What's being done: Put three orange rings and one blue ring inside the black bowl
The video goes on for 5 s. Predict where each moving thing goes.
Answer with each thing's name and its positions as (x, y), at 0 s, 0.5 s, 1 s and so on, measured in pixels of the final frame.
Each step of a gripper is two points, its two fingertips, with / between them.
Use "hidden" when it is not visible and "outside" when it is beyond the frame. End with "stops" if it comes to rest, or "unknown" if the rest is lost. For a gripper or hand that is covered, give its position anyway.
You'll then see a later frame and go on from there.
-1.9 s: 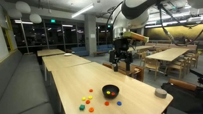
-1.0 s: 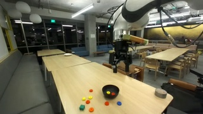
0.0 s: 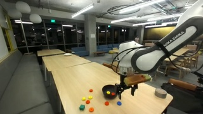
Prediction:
gripper: (132, 95)/(120, 98) (136, 103)/(123, 104) (137, 110)/(124, 109) outside/(125, 113) outside outside/(120, 113) outside/(121, 113) outside/(121, 113) outside outside outside

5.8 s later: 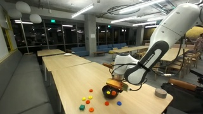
orange ring: (114, 93) (112, 89) (112, 92) hidden hidden hidden hidden hidden hidden hidden hidden
gripper: (116, 95)/(111, 93) (114, 90)/(110, 89) (114, 92)/(109, 90) (115, 92)/(106, 90) (115, 92)/(105, 90) (122, 95)/(112, 95) (128, 97)/(119, 98) (128, 100)/(118, 102) (128, 103)/(118, 104) (126, 102)/(117, 103) (125, 103)/(116, 103)

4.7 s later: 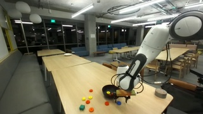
blue ring: (119, 103) (119, 103) (119, 103) (118, 102) (117, 98) (116, 93) (113, 90) (111, 92) (111, 94) (111, 94) hidden
gripper: (126, 102)/(116, 103) (125, 103)/(115, 103) (124, 103)/(115, 103) (120, 103)/(116, 103) (120, 100)/(116, 100) (119, 93)/(115, 93) (116, 90)/(111, 90) (113, 92)/(109, 91) (115, 91)/(106, 90) (114, 95)/(104, 94) (114, 103)/(103, 103)

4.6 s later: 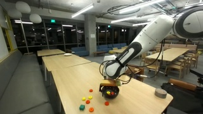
orange ring: (107, 103) (107, 103) (107, 103) (107, 103) (107, 103) (107, 103) (107, 103) (107, 103) (106, 103) (105, 98) (105, 91)
gripper: (114, 96)/(103, 96) (115, 104)/(104, 104) (116, 107)/(105, 108) (113, 106)/(103, 105) (113, 106)/(103, 105) (112, 105)/(102, 104) (112, 103)/(102, 103) (111, 104)/(104, 104) (109, 103)/(105, 103) (107, 98)/(102, 98) (106, 91)/(102, 90)

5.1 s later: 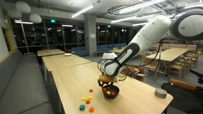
orange ring: (105, 90) (111, 88) (113, 92) stops
gripper: (107, 90)/(103, 90) (113, 88)/(109, 88) (116, 89)/(108, 89) (116, 92)/(106, 92) (123, 98)/(112, 99) (128, 108)/(116, 109) outside outside outside outside outside

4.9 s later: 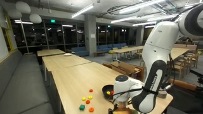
orange ring: hidden hidden hidden hidden hidden (114, 104) (111, 95) (110, 88) (111, 90) (112, 94) (112, 94)
gripper: outside outside outside outside outside (118, 110)/(112, 110) (113, 94)/(108, 94) (112, 88)/(108, 87) (114, 89)/(109, 89) (115, 86)/(107, 85) (119, 74)/(110, 75)

